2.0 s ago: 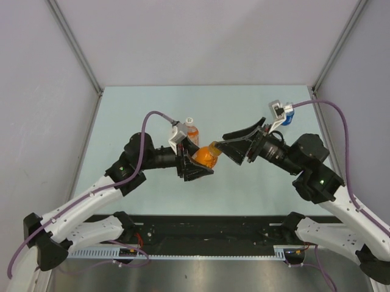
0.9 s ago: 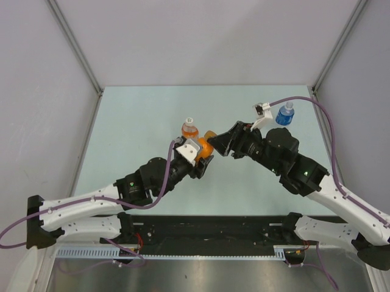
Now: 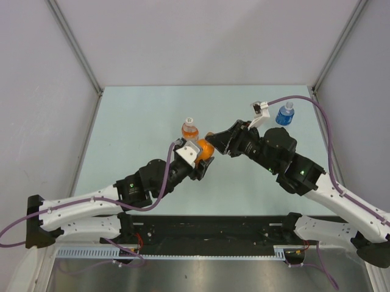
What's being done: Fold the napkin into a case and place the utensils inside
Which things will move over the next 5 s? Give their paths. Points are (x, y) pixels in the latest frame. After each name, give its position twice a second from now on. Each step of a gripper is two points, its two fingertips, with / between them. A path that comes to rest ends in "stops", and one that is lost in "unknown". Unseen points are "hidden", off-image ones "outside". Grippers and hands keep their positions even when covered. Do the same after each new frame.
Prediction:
small orange juice bottle: (204, 149) (200, 155) (206, 176) (208, 189) (208, 192) (211, 166) (200, 138) (201, 142) (203, 146) stops
orange bottle cap: (211, 137) (210, 145) (219, 168) (222, 181) (223, 185) (223, 157) (207, 127) (208, 130) (209, 134) stops
robot's left gripper: (200, 145)/(214, 157) (204, 153)/(212, 168) (218, 179)/(211, 195) (221, 194)/(207, 205) (219, 200)/(204, 208) (219, 163)/(216, 181) (198, 137)/(210, 148) (198, 142)/(212, 154) stops
robot's right gripper: (208, 136)/(214, 136) (207, 145)/(212, 141) (215, 174)/(214, 161) (220, 189)/(215, 175) (221, 194)/(216, 180) (216, 185)/(215, 161) (213, 160)/(222, 142) (209, 138)/(221, 130) (205, 132)/(217, 128) (203, 133)/(213, 129) (204, 134)/(209, 131)

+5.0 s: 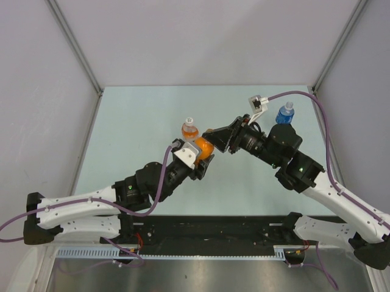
small orange juice bottle: (204, 147) (204, 153) (210, 174) (215, 190) (220, 195) (218, 190) (218, 182) (216, 169) (202, 156) (189, 151) (184, 149)
orange bottle cap: (210, 134) (214, 139) (223, 163) (230, 183) (235, 191) (234, 185) (233, 175) (254, 145) (253, 124) hidden hidden
robot's left gripper: (199, 142)/(214, 154) (207, 147)/(217, 162) (224, 175)/(217, 193) (229, 196)/(213, 207) (232, 203)/(215, 210) (229, 196)/(214, 203) (228, 189)/(214, 198) (226, 170)/(217, 182) (209, 156)/(210, 171) (191, 149)/(197, 164) (187, 148)/(194, 162)
robot's right gripper: (204, 134)/(209, 131) (207, 139)/(212, 134) (216, 172)/(213, 158) (226, 194)/(219, 178) (230, 203)/(223, 187) (231, 196)/(225, 180) (227, 187)/(223, 172) (242, 160)/(243, 146) (246, 119)/(255, 118) (253, 142)/(261, 144) (246, 145)/(253, 147)

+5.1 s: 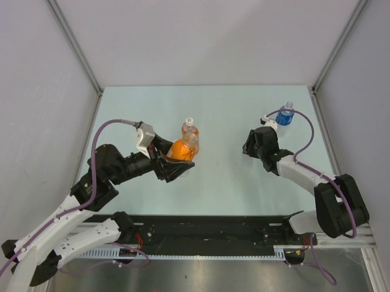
small orange juice bottle: (183, 149) (183, 151) (183, 150) (185, 150) (185, 150) (187, 150) (195, 148) (201, 146) (205, 149) (207, 152) (213, 148)
robot's left gripper: (187, 148)/(194, 162) (186, 150)/(194, 163) (186, 149)/(194, 162) (187, 150)/(195, 162) (187, 151)/(195, 163) (188, 151)/(196, 163) (196, 149)/(204, 161) (203, 145)/(210, 158) (208, 148)/(215, 162) (208, 150)/(215, 164) (203, 143)/(215, 163)
robot's right gripper: (245, 146)/(252, 148) (245, 150)/(252, 152) (241, 142)/(249, 144) (241, 143)/(248, 144) (239, 142)/(249, 144) (238, 144)/(251, 147) (238, 107)/(252, 110) (212, 135)/(219, 133) (202, 142)/(212, 139) (204, 142)/(209, 140) (209, 142)/(214, 139)

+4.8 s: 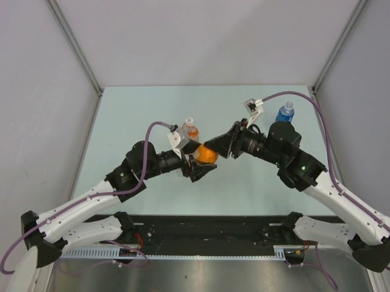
small orange juice bottle: (208, 153) (225, 138) (255, 136) (284, 148) hidden hidden hidden hidden hidden (289, 149) (289, 149)
robot's left gripper: (206, 146)/(216, 165) (191, 141)/(206, 160) (170, 141)/(186, 160) (170, 144)/(186, 163) (169, 148)/(184, 167) (170, 151)/(185, 169) (171, 152)/(186, 169) (172, 152)/(187, 169) (172, 152)/(187, 169) (170, 150)/(186, 167) (143, 141)/(166, 144)
robot's right gripper: (206, 143)/(211, 140) (223, 132)/(230, 130) (264, 115)/(274, 117) (295, 141)/(304, 146) (295, 142)/(303, 148) (294, 138)/(302, 143) (293, 137)/(300, 143) (289, 139)/(302, 147) (287, 139)/(302, 150) (287, 127)/(305, 141) (209, 146)/(230, 141)

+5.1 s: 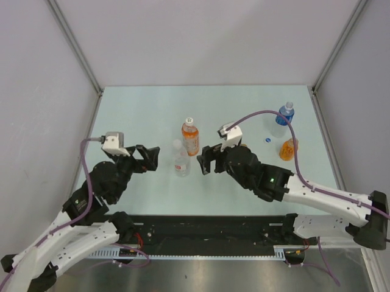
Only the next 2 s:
robot's left gripper: (136, 146)/(158, 147) (131, 153)/(153, 151) (135, 155)/(158, 154) (132, 155)/(154, 154) (136, 154)/(158, 153)
robot's right gripper: (199, 155)/(220, 147) (191, 146)/(212, 138) (179, 141)/(199, 132) (173, 147)/(191, 138) (189, 133)/(211, 126)

